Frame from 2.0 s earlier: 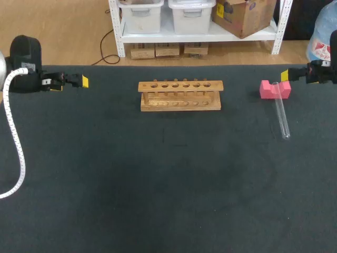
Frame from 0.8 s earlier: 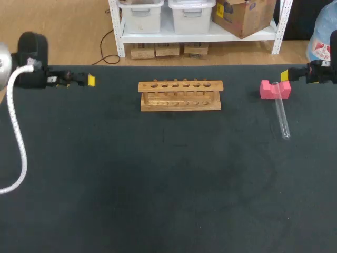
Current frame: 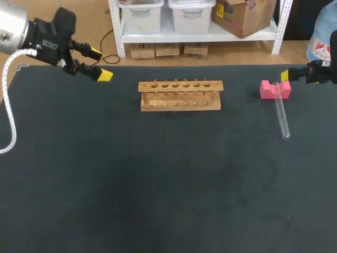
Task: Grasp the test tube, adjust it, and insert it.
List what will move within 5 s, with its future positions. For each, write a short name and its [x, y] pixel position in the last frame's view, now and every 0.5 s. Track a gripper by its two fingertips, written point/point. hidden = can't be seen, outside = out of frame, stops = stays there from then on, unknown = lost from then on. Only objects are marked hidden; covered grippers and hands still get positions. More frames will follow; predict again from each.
robot's left gripper: [102, 59]/[110, 77] [104, 66]/[111, 89] [91, 75]/[100, 97] [81, 70]/[91, 93] [82, 72]/[94, 94] stops
robot's right gripper: [283, 79]/[306, 80] [283, 79]/[306, 80] [283, 79]/[306, 80] [283, 79]/[306, 80] [283, 79]/[306, 80] [283, 79]/[306, 80] [274, 81]/[298, 79] [267, 88]/[294, 85] [263, 94]/[292, 92] [262, 99]/[292, 98] [263, 99]/[293, 99]

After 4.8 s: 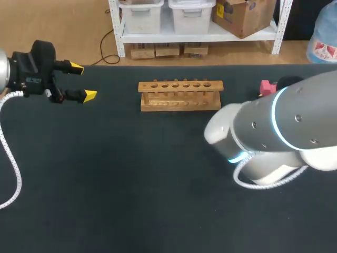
robot's right gripper: [263, 98]/[293, 98] [264, 99]/[294, 99] [269, 102]/[298, 101] [271, 105]/[291, 103] [272, 106]/[285, 105] [276, 105]/[282, 105] [279, 104]/[285, 103] [280, 97]/[286, 97] [273, 95]/[280, 95] [257, 91]/[265, 92] [216, 92]/[223, 93]

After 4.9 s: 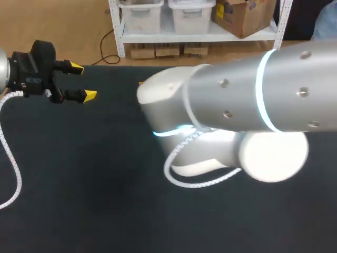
clear glass test tube: hidden hidden hidden hidden hidden hidden [195, 108] [195, 108] [197, 109] [198, 107] [201, 104]
robot's right gripper: [221, 91]/[228, 92] [205, 92]/[212, 92] [197, 95]/[204, 95] [194, 96]/[201, 96] [193, 98]/[200, 98] [192, 100]/[199, 100] [192, 101]/[198, 100] [192, 101]/[198, 101] [193, 101]/[199, 101] [193, 102]/[200, 102] [197, 97]/[204, 96]

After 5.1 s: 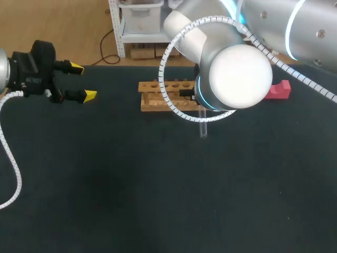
clear glass test tube: [202, 103] [203, 102] [202, 103] [203, 100] [204, 84] hidden hidden [203, 45] [200, 41] [204, 63] [207, 75]
robot's right gripper: [199, 96]/[206, 96] [200, 95]/[207, 95] [199, 97]/[205, 97] [199, 93]/[206, 93] [202, 76]/[209, 77] [205, 58]/[212, 59] [207, 45]/[214, 45] [200, 42]/[207, 42] [196, 37]/[203, 38] [201, 60]/[208, 61] [202, 82]/[209, 82]

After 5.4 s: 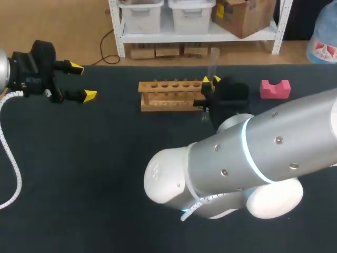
clear glass test tube: [210, 84] [213, 73] [204, 56] [200, 52] [199, 54] [199, 57] [199, 61] [199, 66] [199, 69] [198, 71] [197, 74]
robot's right gripper: [206, 80]/[213, 80] [210, 68]/[218, 68] [199, 47]/[207, 47] [196, 48]/[203, 47] [197, 49]/[204, 48] [197, 51]/[204, 50] [197, 57]/[204, 56] [196, 62]/[202, 61] [196, 65]/[202, 65] [195, 68]/[202, 68] [192, 69]/[205, 68]

